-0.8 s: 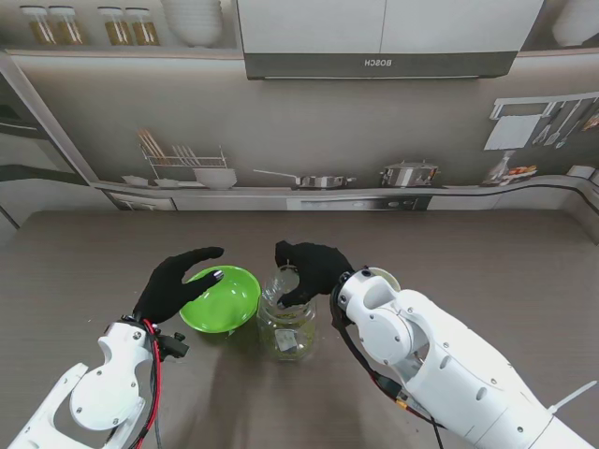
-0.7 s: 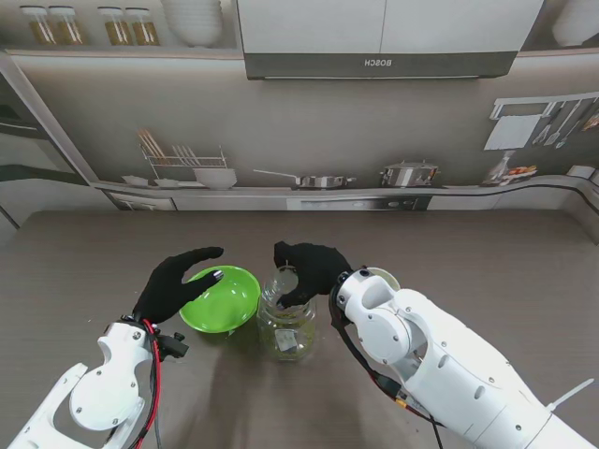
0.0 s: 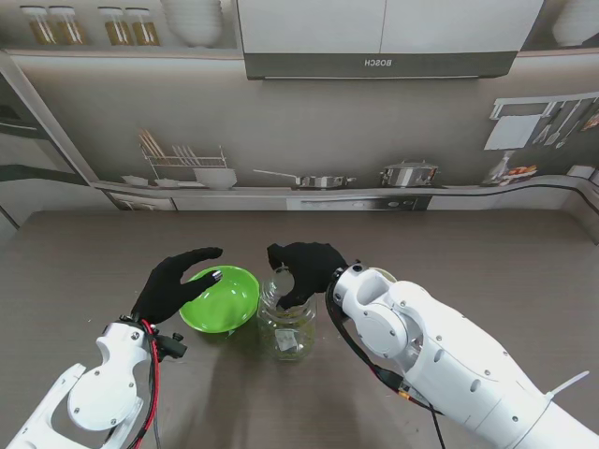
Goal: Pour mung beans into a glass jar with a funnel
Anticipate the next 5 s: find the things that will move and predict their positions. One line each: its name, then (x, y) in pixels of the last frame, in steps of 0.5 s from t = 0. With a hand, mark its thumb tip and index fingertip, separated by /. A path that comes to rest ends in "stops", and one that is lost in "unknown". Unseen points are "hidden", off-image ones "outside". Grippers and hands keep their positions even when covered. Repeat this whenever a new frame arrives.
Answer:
left black-gloved robot hand: (219, 274)/(222, 252) (219, 275)/(222, 253) (220, 276)/(223, 254) (220, 277)/(224, 255) (220, 277)/(224, 256) (220, 278)/(224, 256) (220, 278)/(224, 257) (220, 278)/(224, 257) (224, 279)/(229, 258) (230, 280)/(234, 256) (235, 280)/(238, 253)
right black-gloved robot hand: (279, 307)/(274, 268) (282, 308)/(274, 270) (282, 310)/(274, 273) (281, 310)/(272, 275) (282, 310)/(270, 276) (283, 312)/(268, 274) (281, 314)/(268, 272) (282, 306)/(271, 262) (298, 273)/(297, 241) (316, 268)/(319, 242) (333, 279)/(336, 254)

